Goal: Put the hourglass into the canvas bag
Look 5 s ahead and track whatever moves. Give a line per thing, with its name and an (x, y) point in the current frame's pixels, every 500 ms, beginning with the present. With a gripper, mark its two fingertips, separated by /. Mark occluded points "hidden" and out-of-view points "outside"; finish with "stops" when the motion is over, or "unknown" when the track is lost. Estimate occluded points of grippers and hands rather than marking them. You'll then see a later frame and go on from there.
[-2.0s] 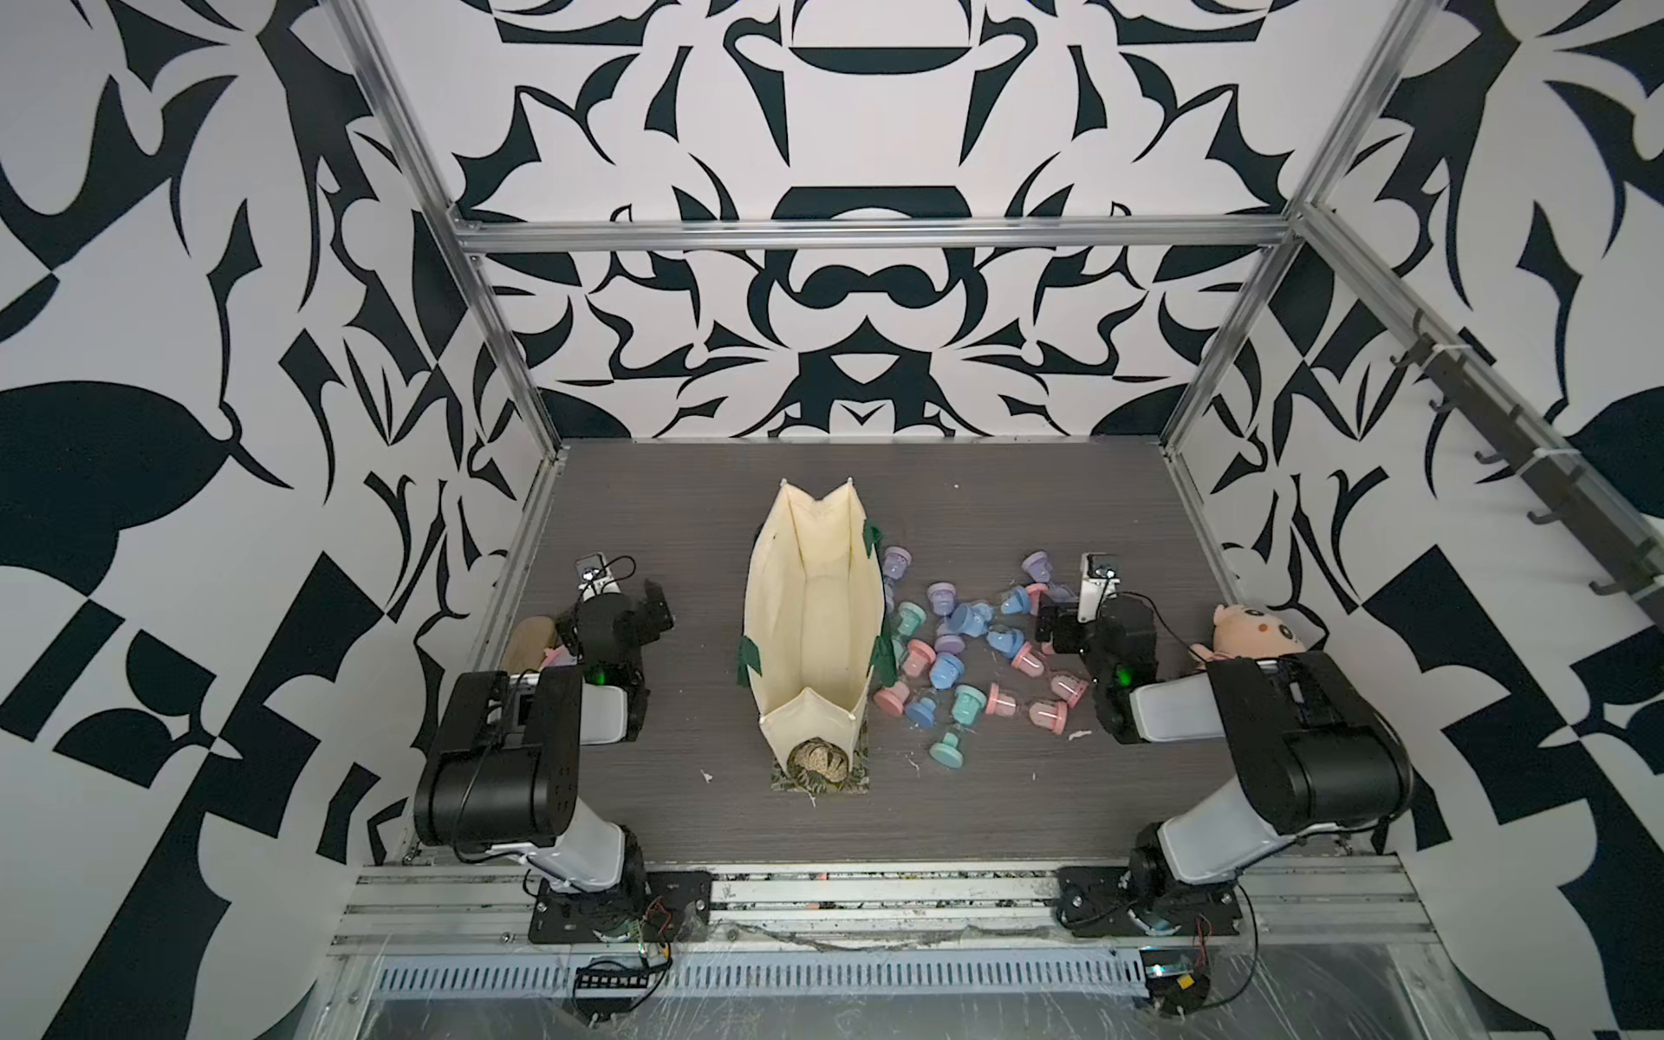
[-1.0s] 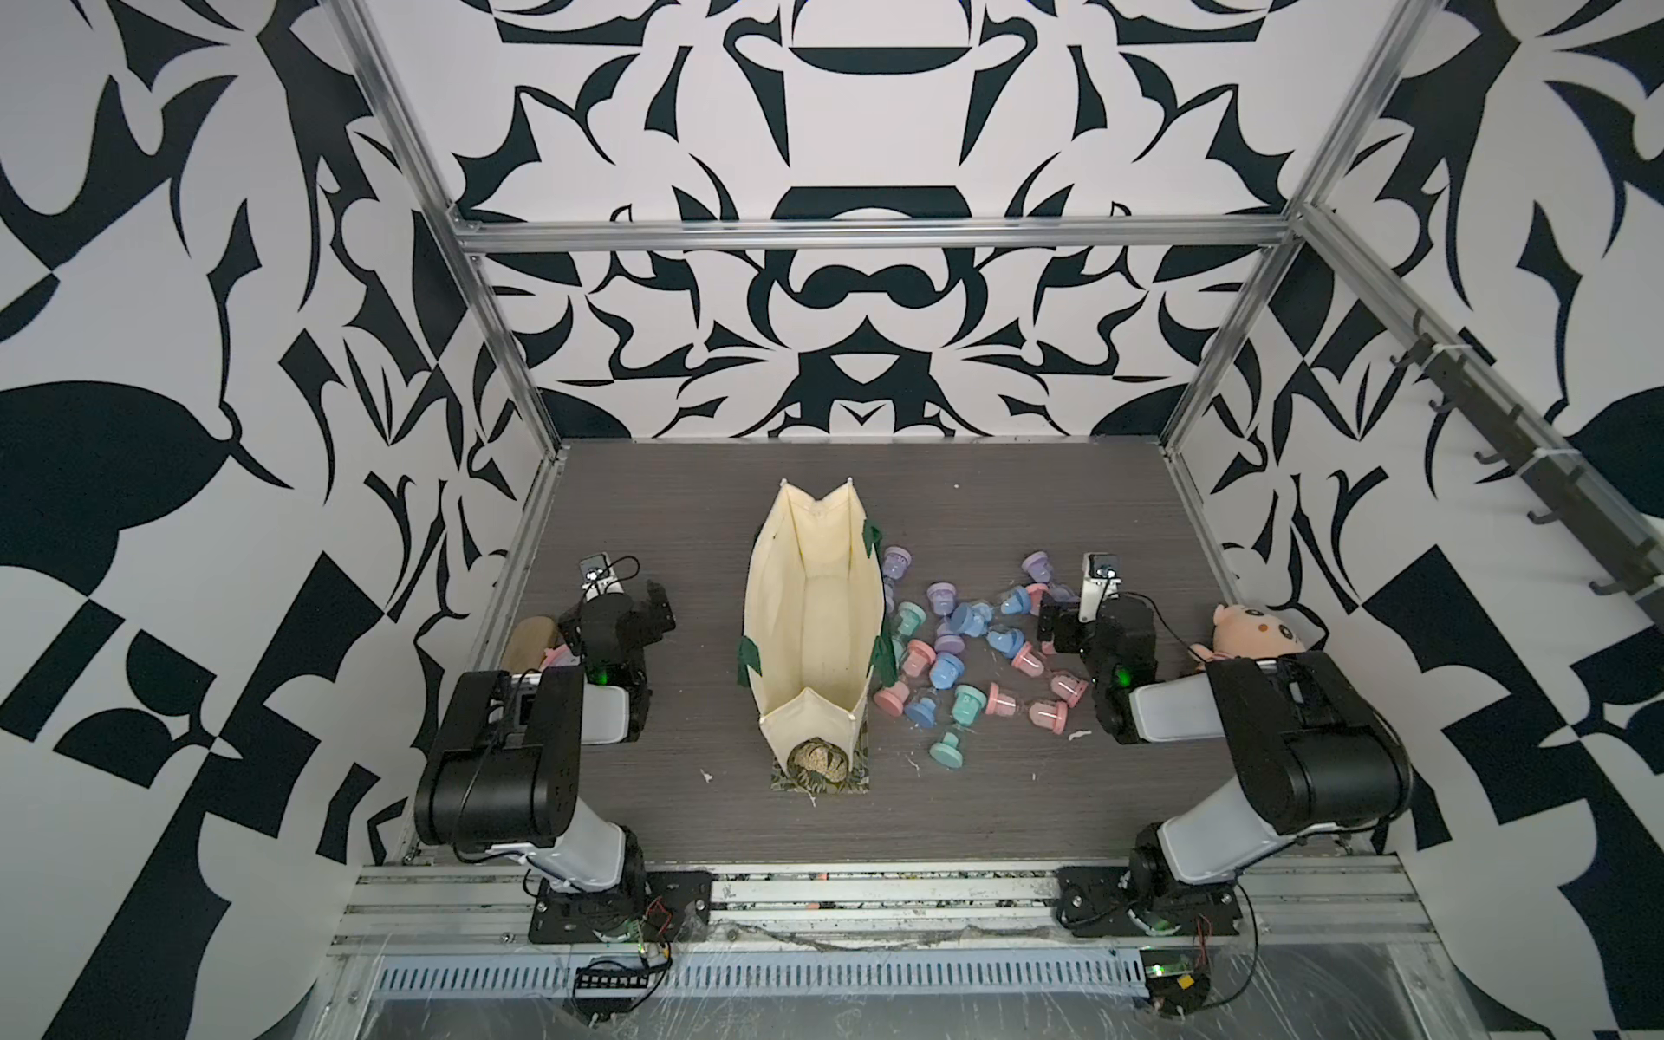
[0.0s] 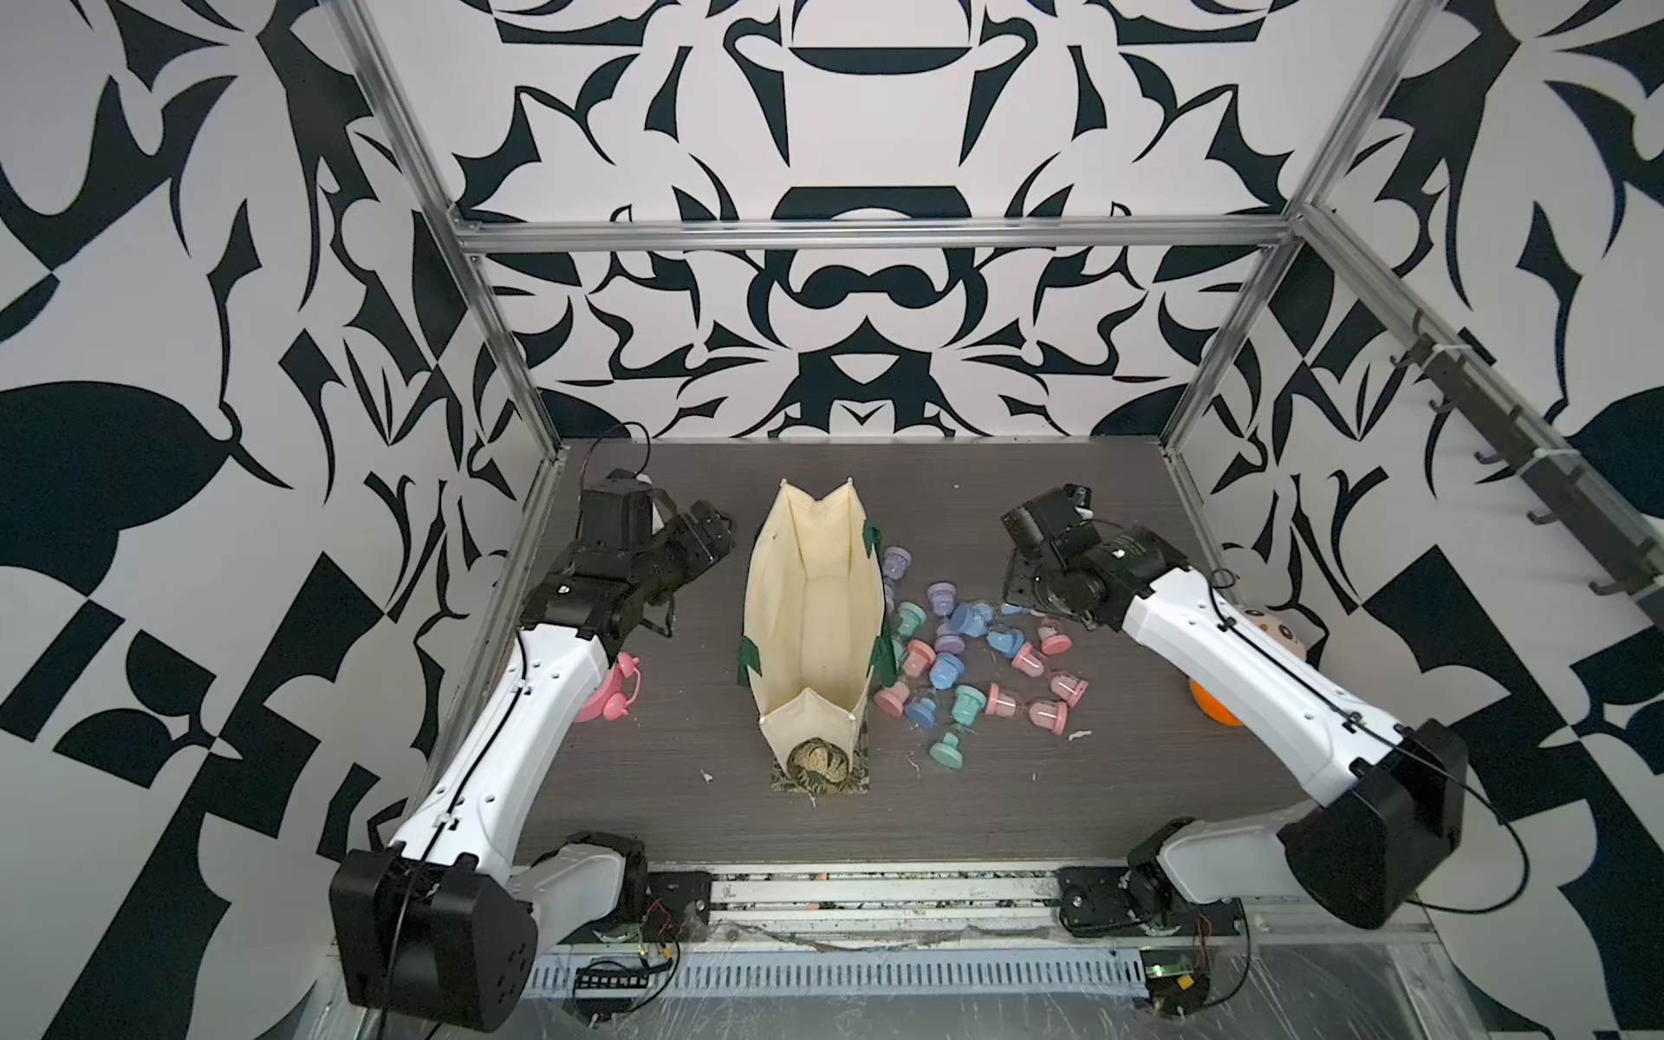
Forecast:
purple hourglass: (889, 580) (889, 580) (889, 580) (889, 580) (890, 580) (892, 580) (892, 580) (896, 584) (899, 587) (924, 566) (926, 533)
left gripper: (702, 504)/(733, 536) (754, 554)/(780, 580) (748, 572)/(768, 594) stops
right gripper: (1004, 601)/(1024, 554) (1006, 616)/(1030, 577) (1008, 635)/(1038, 602) (1008, 648)/(1044, 626) (1001, 660)/(1042, 649) (958, 629)/(994, 620) (889, 569)/(923, 572) (882, 583)/(916, 588) (886, 585)/(911, 590) (909, 564)/(932, 566) (912, 545)/(933, 535)

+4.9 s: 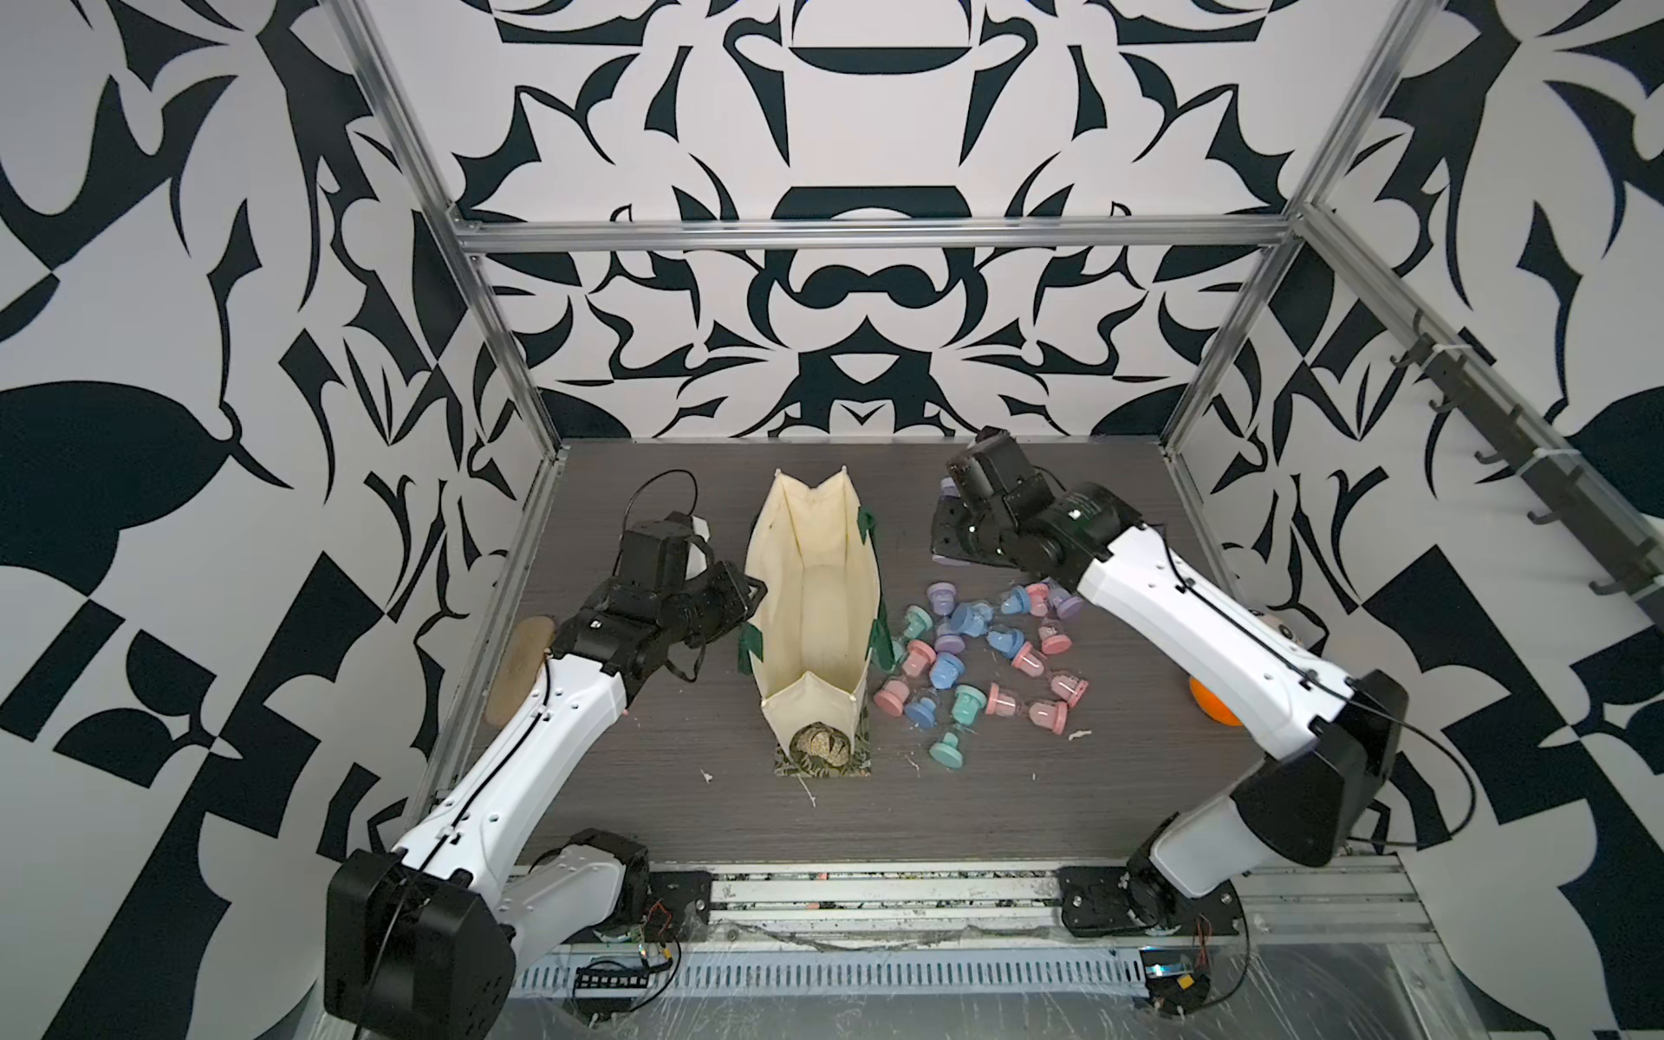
purple hourglass: (949, 523) (857, 574) (836, 621) (827, 642) hidden (809, 668) (815, 666) (821, 664) stops
right gripper: (936, 533)/(957, 523) (842, 587)/(866, 578) (820, 625)/(845, 622) (810, 637)/(848, 627) (841, 613)/(848, 566) (858, 619)/(858, 564) (879, 611)/(884, 554) (882, 604)/(886, 550) (879, 599)/(882, 548) (887, 589)/(890, 540) (1006, 572)/(1017, 520)

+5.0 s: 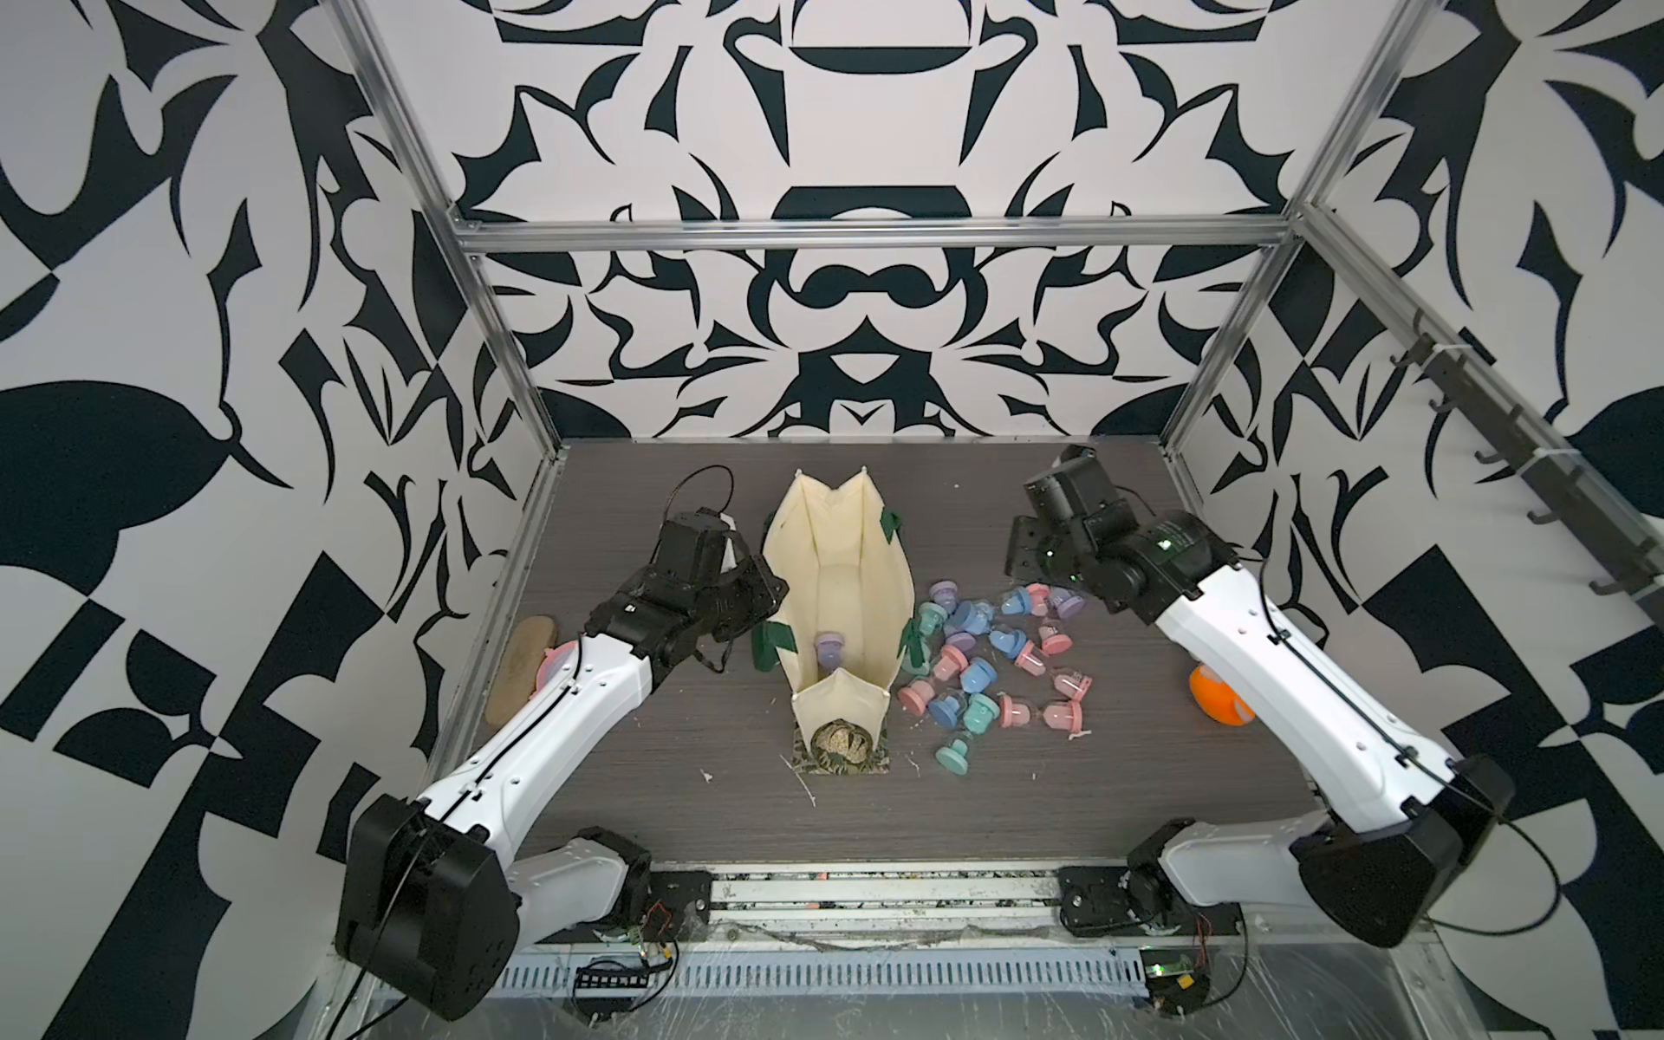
purple hourglass: (1050, 582) (1050, 582) (1055, 589) (1060, 597) (1063, 600) (1065, 593) (1064, 592) (1065, 595) (1066, 595) (1071, 598) (1087, 587)
right gripper: (1006, 572)/(1017, 520) (1035, 598)/(1063, 572) (1036, 597)/(1071, 579) (1037, 596)/(1078, 586) (1048, 600)/(1075, 592) (1047, 568)/(1079, 565) (1038, 554)/(1076, 556) (1043, 582)/(1082, 581) (1050, 593)/(1082, 591) (1057, 597)/(1082, 595) (1074, 584)/(1097, 584)

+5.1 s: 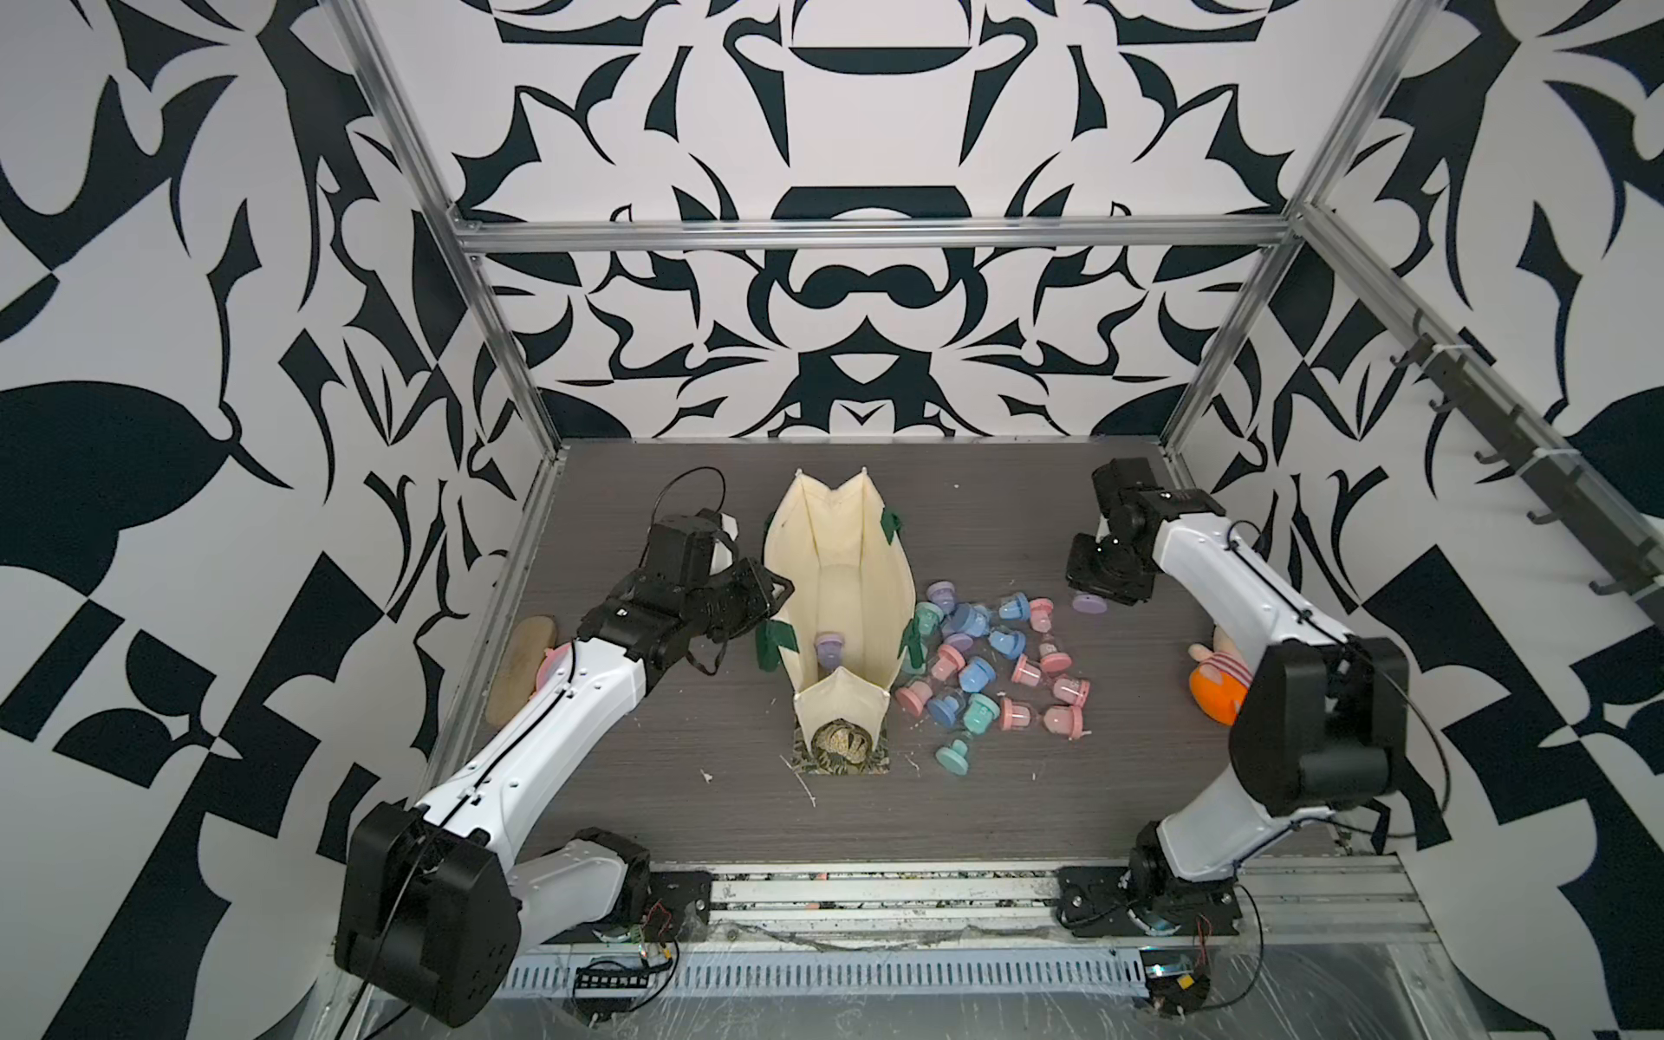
purple hourglass: (1089, 585) (926, 512) hidden hidden (837, 650) stops
right gripper: (1076, 582)/(1100, 582) (901, 539)/(927, 529) (814, 603)/(840, 598) (809, 615)/(846, 610) (803, 627)/(853, 621) (874, 600)/(880, 546) (1027, 630)/(1046, 594) (1033, 635)/(1059, 611) (1029, 638)/(1060, 625) (1031, 638)/(1054, 630) (1030, 616)/(1054, 610)

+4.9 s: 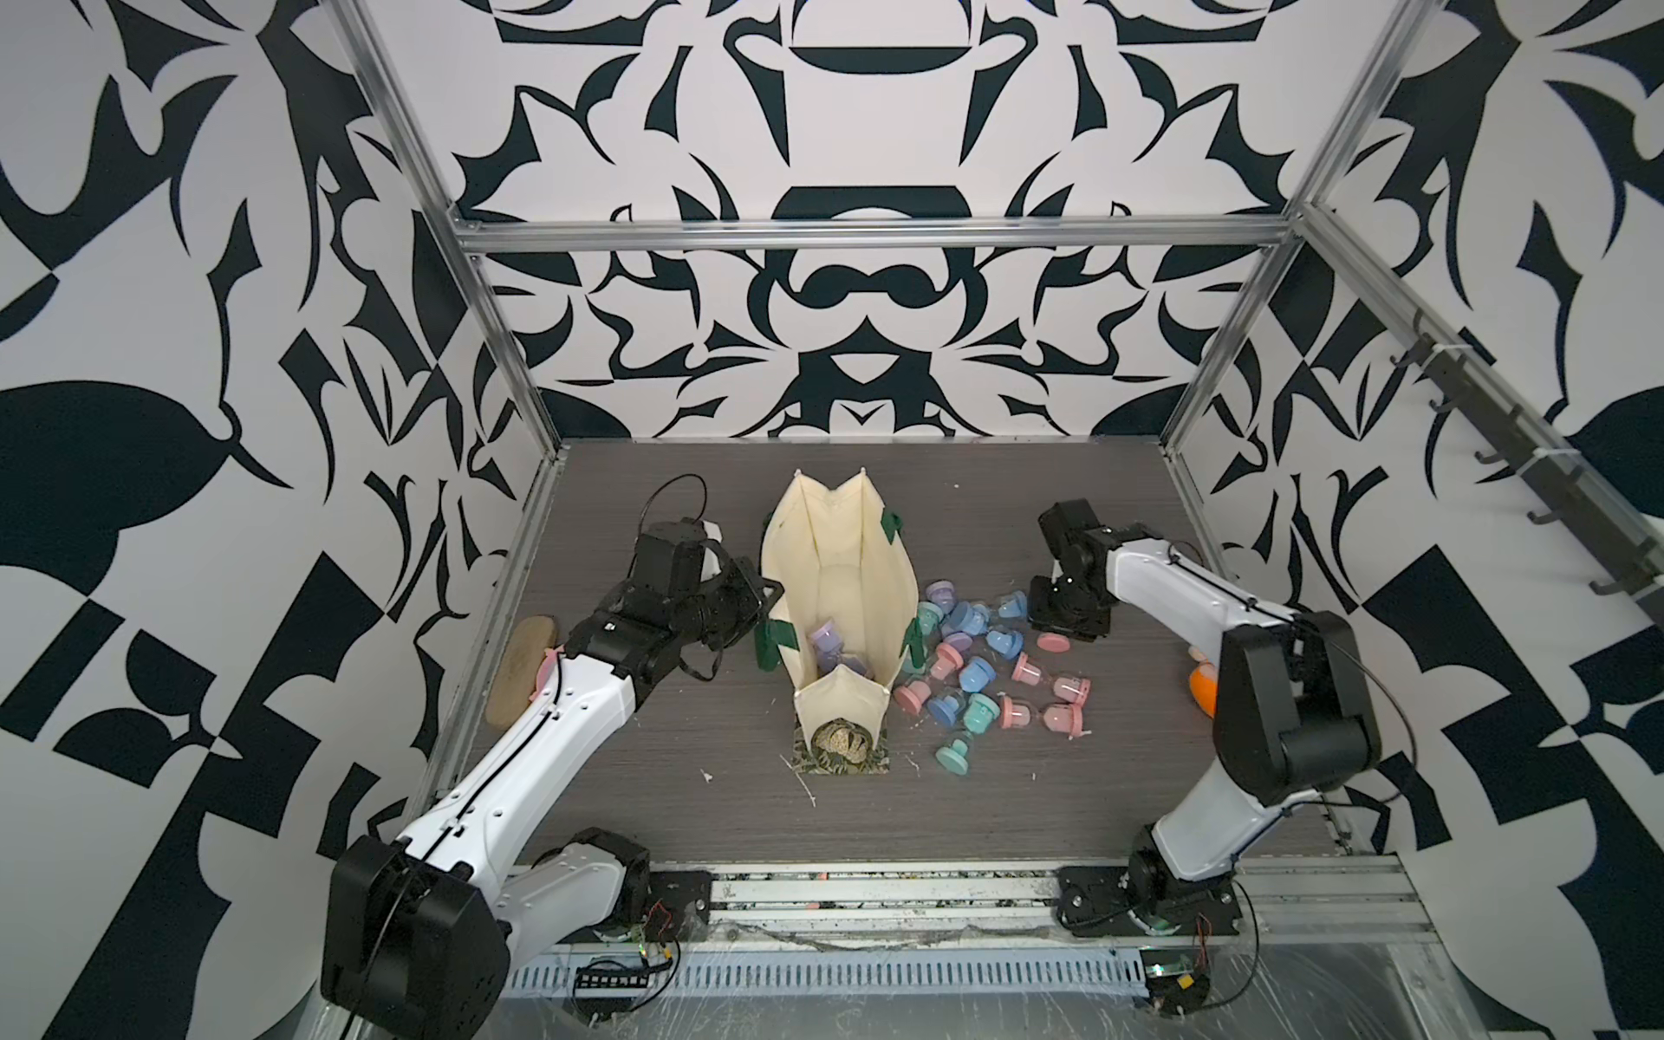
pink hourglass: (1050, 624) (1001, 546) hidden (824, 616) (827, 634) stops
right gripper: (1037, 624)/(1061, 619) (985, 564)/(1009, 551) (857, 590)/(881, 581) (809, 621)/(832, 614) (803, 637)/(848, 629) (793, 606)/(819, 572) (910, 597)/(919, 548) (1008, 631)/(1030, 597) (1027, 660)/(1063, 644) (1017, 677)/(1054, 690) (1013, 691)/(1048, 724)

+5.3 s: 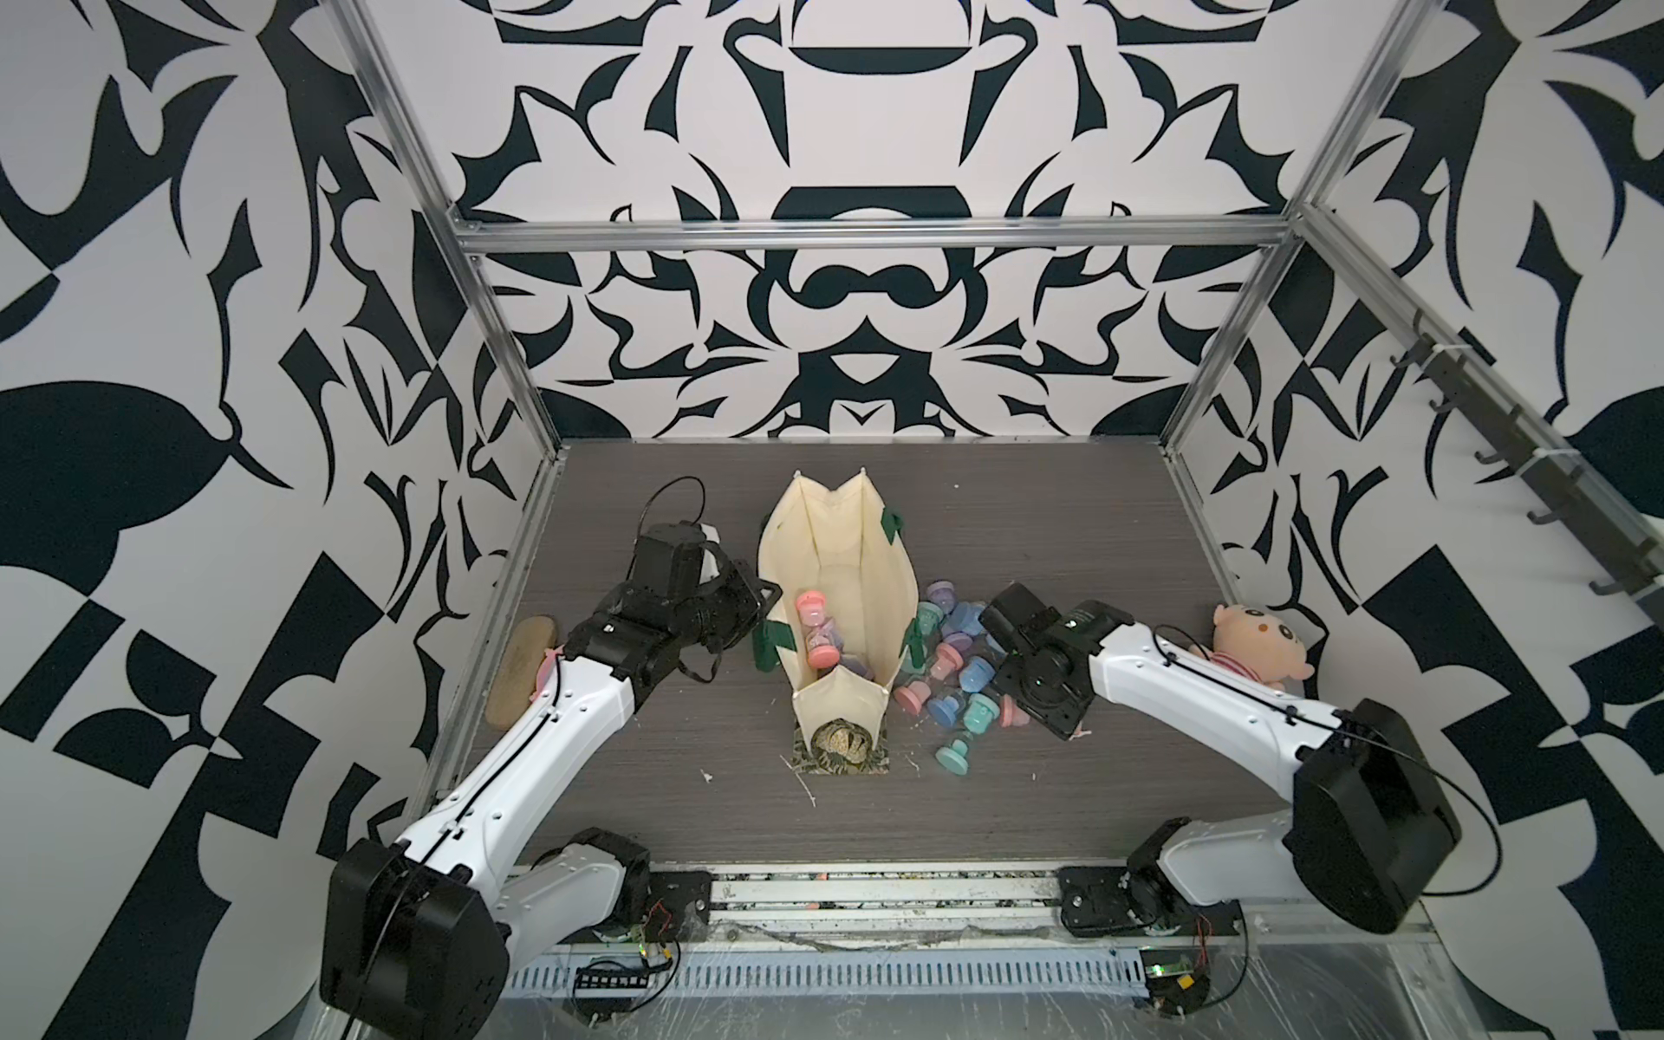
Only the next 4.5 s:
pink hourglass: (1040, 715) (1032, 721) (1030, 724) (1031, 700) (1018, 662) (948, 644) (878, 626) (851, 619) stops
right gripper: (1019, 697)/(1053, 733) (1023, 708)/(1044, 738) (1023, 714)/(1040, 737) (1022, 689)/(1039, 710) (1004, 652)/(1023, 671) (930, 637)/(953, 647) (856, 622)/(883, 623) (837, 611)/(859, 596) (855, 603)/(866, 568) (873, 594)/(872, 539)

